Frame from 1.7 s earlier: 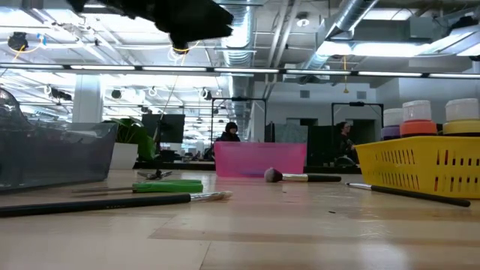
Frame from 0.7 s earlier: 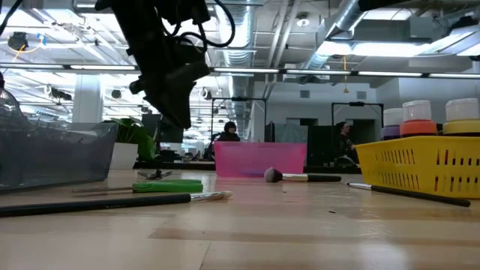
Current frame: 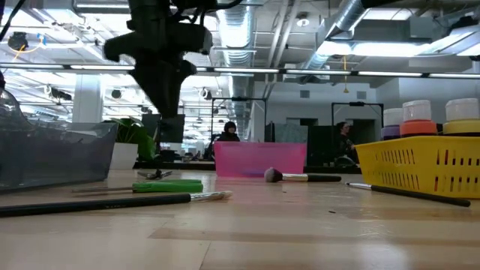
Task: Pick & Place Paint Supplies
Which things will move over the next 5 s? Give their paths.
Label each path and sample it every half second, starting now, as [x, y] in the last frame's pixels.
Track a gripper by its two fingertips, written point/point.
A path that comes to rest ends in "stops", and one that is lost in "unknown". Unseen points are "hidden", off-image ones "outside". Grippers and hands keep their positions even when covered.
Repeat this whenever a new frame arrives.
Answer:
black fan brush: [153, 175] [153, 175] [150, 175] [145, 175] [140, 175] [139, 170] [152, 171] [159, 159] [157, 109] [90, 80] [40, 69]
robot's left gripper: [176, 118]/[169, 119] [162, 165]/[147, 166] [173, 159]/[157, 161] [168, 178]/[151, 181] [164, 180]/[154, 181] [162, 181]/[159, 181] [162, 180]/[162, 180] [167, 168]/[167, 168] [170, 101]/[170, 101] [100, 62]/[100, 62] [43, 32]/[43, 32]

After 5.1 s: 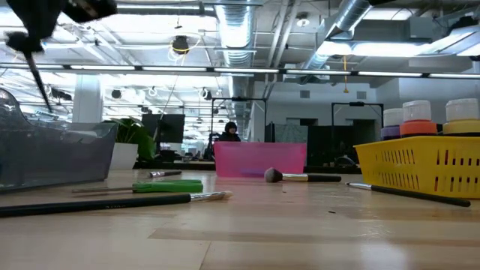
black fan brush: [34, 67] [15, 154] [14, 161] [15, 176] [15, 182] stops
robot's left gripper: [44, 41]/[44, 41] [13, 121]/[13, 121] [14, 124]/[14, 124] [14, 124]/[12, 124] [11, 115]/outside [179, 13]/[178, 10] [212, 64]/[214, 63] [175, 145]/[178, 146] [159, 156]/[164, 157] [157, 158]/[166, 159] [147, 176]/[156, 177]
robot's right gripper: outside/[370, 2] outside/[369, 1] outside/[369, 1] outside/[369, 1] outside/[369, 1] [366, 1]/[366, 4] [363, 8]/[364, 10] stops

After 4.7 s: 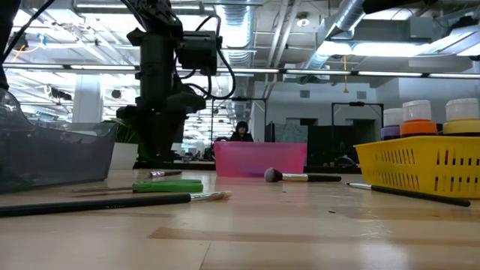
black brush with wide silver ferrule: [164, 174] [164, 174] [164, 174] [164, 171] [163, 164] [158, 144] [146, 110] [95, 86] [45, 79] [19, 94] [16, 106]
robot's left gripper: [155, 160]/[165, 160] [146, 179]/[156, 180] [148, 178]/[156, 179] [155, 179]/[156, 179] [155, 180]/[155, 180] [146, 149]/[146, 149] [123, 109]/[123, 109] [58, 78]/[58, 78] outside outside outside

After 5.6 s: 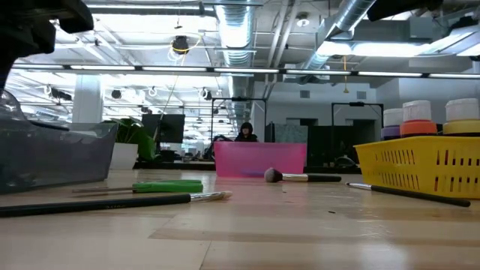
black brush with wide silver ferrule: [17, 120] [25, 121] [40, 168] [43, 180] stops
robot's left gripper: outside [5, 124]/[6, 124] [2, 125]/[10, 123] [2, 125]/[24, 120] [27, 71]/[40, 62] outside outside [246, 13]/outside [236, 143]/[240, 137] [230, 169]/[235, 170] [223, 199]/[228, 201]

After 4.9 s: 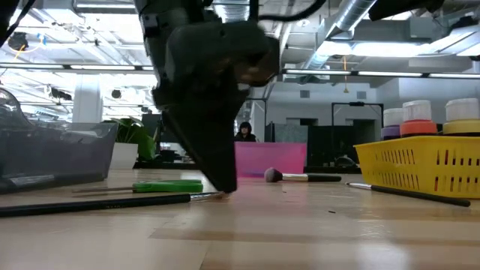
long black brush with pale bristles: [109, 204] [107, 201] [107, 187] [73, 112] [40, 37] [24, 23] [19, 48] [26, 72] [33, 48] [22, 100] [23, 129]
robot's left gripper: [225, 193]/[230, 195] [219, 204]/[221, 205] [224, 197]/[224, 197] [230, 16]/[230, 16] outside outside [17, 1]/[17, 1] [53, 59]/[53, 59] outside [28, 69]/[27, 68] [27, 110]/[27, 110]
robot's right gripper: [370, 15]/[371, 18] [370, 16]/[371, 18] [371, 16]/[371, 19] [373, 20]/[373, 22] [373, 20]/[374, 23] [367, 25]/[368, 27] [366, 27]/[367, 29] [366, 26]/[367, 29] [361, 31]/[363, 33] stops

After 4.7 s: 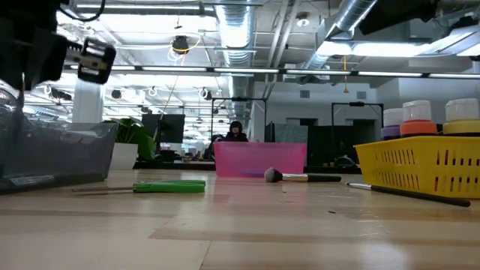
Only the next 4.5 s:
long black brush with pale bristles: [16, 129] [28, 129] [30, 129] [31, 167] [31, 177] stops
robot's left gripper: [24, 87]/[24, 87] [29, 105]/[29, 105] [27, 103]/[27, 103] [36, 100]/[24, 99] [40, 101]/[20, 98] [50, 89]/[31, 86] outside outside outside outside

